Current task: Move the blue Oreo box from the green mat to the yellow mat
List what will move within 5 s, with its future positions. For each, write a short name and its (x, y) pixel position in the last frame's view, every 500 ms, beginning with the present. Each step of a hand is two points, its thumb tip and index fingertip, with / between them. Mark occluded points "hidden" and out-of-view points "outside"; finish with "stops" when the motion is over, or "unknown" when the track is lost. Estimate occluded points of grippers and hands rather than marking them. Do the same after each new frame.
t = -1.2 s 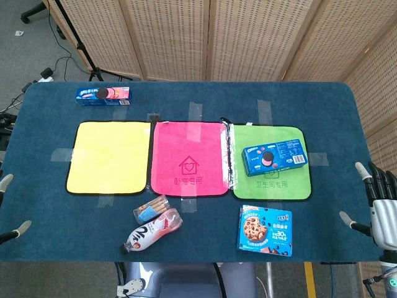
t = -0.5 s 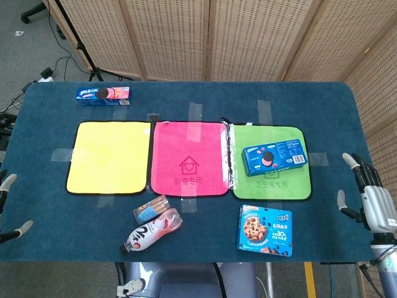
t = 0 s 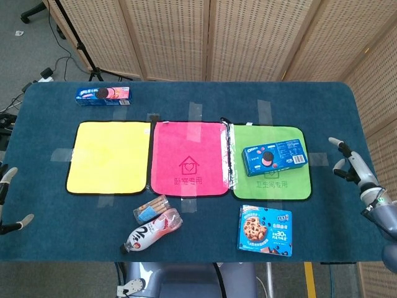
blue Oreo box: (275, 158) (275, 158) (266, 159) (242, 163) (212, 173) (202, 176) stops
left hand: (33, 215)/(16, 168) (32, 214)/(15, 167) (28, 215)/(8, 167) (26, 215)/(6, 168) (24, 215)/(3, 168) (24, 214)/(2, 167) (31, 212)/(12, 164) (55, 205)/(47, 158) (122, 195)/(135, 160) (190, 190)/(212, 170) (211, 187)/(231, 174)
right hand: (335, 169)/(329, 139) (319, 167)/(315, 141) (297, 172)/(291, 149) (271, 175)/(262, 151) (242, 179)/(231, 155) (228, 175)/(218, 151) (244, 170)/(238, 136) (283, 178)/(290, 134) (326, 194)/(349, 147) (337, 192)/(365, 144) (345, 189)/(378, 141)

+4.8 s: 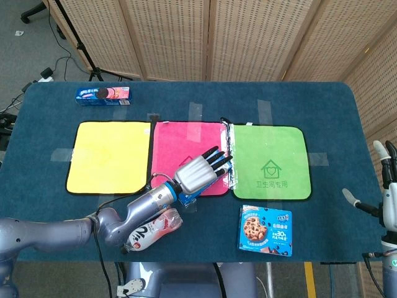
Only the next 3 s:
blue Oreo box: (200, 176) (200, 176) (197, 172) (175, 162) (149, 156) (121, 154) (104, 154)
left hand: (208, 186)/(228, 168) (215, 189)/(234, 184) (208, 186)/(226, 179) (185, 178)/(201, 168) (161, 169)/(174, 157) (132, 163)/(142, 149) (115, 156)/(124, 137)
right hand: (343, 189)/(375, 142) (349, 188)/(384, 140) (352, 187)/(389, 139) (350, 188)/(386, 140) (348, 188)/(383, 140) (346, 189)/(381, 141) (340, 190)/(373, 141)

